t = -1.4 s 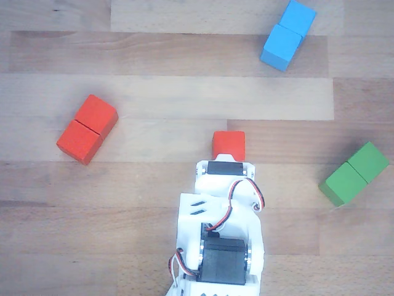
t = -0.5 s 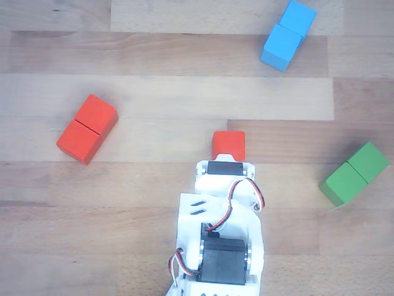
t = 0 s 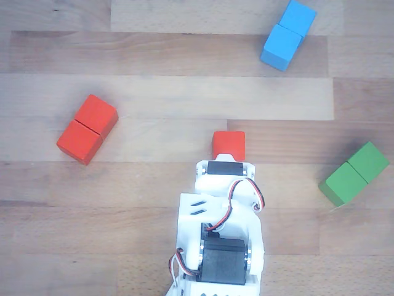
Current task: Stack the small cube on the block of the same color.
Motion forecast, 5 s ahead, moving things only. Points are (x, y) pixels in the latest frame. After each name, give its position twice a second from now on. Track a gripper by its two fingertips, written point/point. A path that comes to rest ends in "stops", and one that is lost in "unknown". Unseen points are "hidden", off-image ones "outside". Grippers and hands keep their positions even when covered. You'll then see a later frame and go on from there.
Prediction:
white robot gripper: (224, 173)/(225, 164) (224, 173)/(225, 164) (224, 173)/(225, 164) (225, 171)/(225, 162) (227, 161)/(228, 152) (229, 151)/(229, 142) (230, 145)/(231, 135) (230, 151)/(231, 134) (229, 155)/(231, 121) (227, 162)/(230, 123) (228, 163)/(231, 123)

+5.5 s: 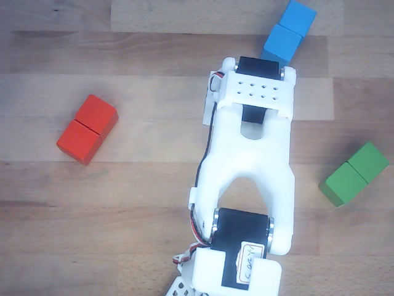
white robot gripper: (238, 165)/(244, 125) (231, 164)/(235, 126) (231, 164)/(234, 133) (231, 163)/(234, 134) (231, 147)/(233, 117) (216, 111)/(215, 80) (162, 127)/(153, 99) (108, 144)/(90, 118) (109, 143)/(92, 117) (111, 143)/(95, 117) (110, 139)/(95, 114)

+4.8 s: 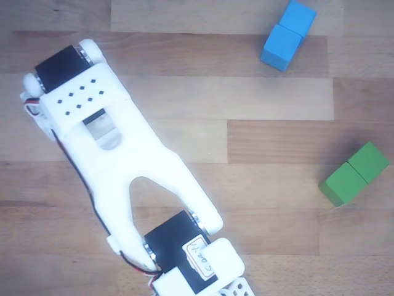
white robot gripper: (112, 142)/(97, 117) (107, 135)/(92, 109) (104, 130)/(89, 105) (103, 130)/(87, 104) (102, 130)/(85, 101) (103, 130)/(85, 97) (106, 129)/(89, 94) (119, 124)/(104, 87) (200, 105)/(197, 66) (228, 102)/(230, 63) (231, 126)/(233, 96)

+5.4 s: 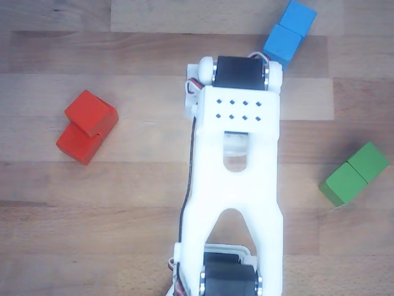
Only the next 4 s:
white robot gripper: (230, 151)/(232, 128) (228, 169)/(228, 158) (225, 176)/(225, 167) (224, 171)/(225, 162) stops

